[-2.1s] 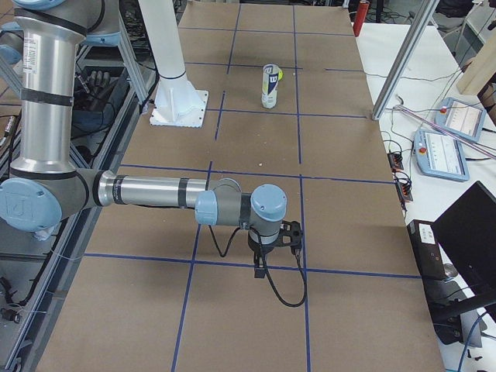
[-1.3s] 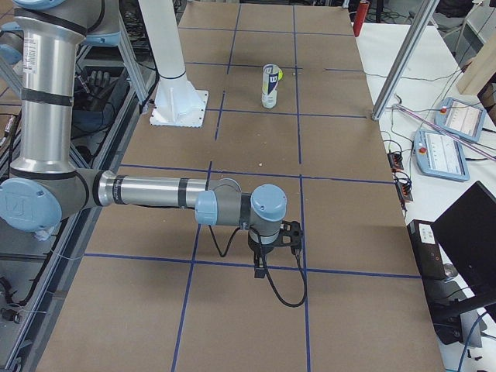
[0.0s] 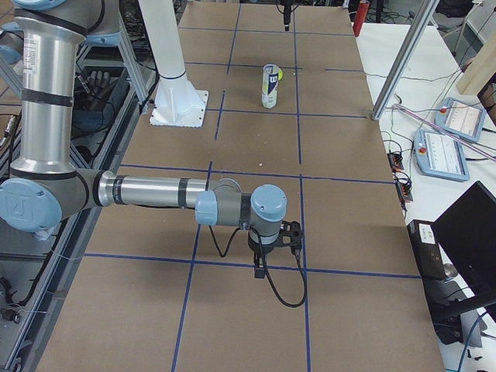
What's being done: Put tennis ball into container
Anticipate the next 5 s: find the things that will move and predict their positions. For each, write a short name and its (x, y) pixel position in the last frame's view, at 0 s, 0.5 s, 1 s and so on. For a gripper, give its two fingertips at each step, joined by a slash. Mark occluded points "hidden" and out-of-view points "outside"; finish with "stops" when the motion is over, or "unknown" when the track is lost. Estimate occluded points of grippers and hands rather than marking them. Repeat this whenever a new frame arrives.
yellow tennis ball: (276, 74) (276, 74) (276, 74) (276, 74) (276, 74) (276, 74) (277, 70) (278, 66) (279, 55) (280, 39) (278, 34)
robot's left gripper: (288, 28)/(287, 35) (284, 50)/(284, 58) (281, 62)/(281, 71) (279, 67)/(278, 76) (279, 70)/(278, 79) (277, 73)/(276, 81) (276, 74)/(276, 82) (277, 72)/(277, 78) (283, 51)/(283, 57) (285, 28)/(286, 34) (277, 35)/(279, 40)

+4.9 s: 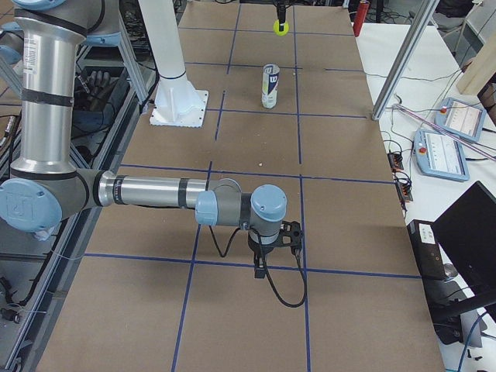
yellow tennis ball: (281, 28) (275, 45) (276, 58) (274, 60) (272, 64) (272, 68) (271, 73) stops
robot's left gripper: (280, 30)/(281, 35) (271, 48)/(273, 54) (275, 58)/(277, 65) (274, 61)/(276, 67) (271, 62)/(273, 68) (270, 59)/(273, 68) (270, 57)/(272, 66) (278, 47)/(277, 55) (298, 24)/(295, 33) outside/(296, 7) outside/(284, 1)

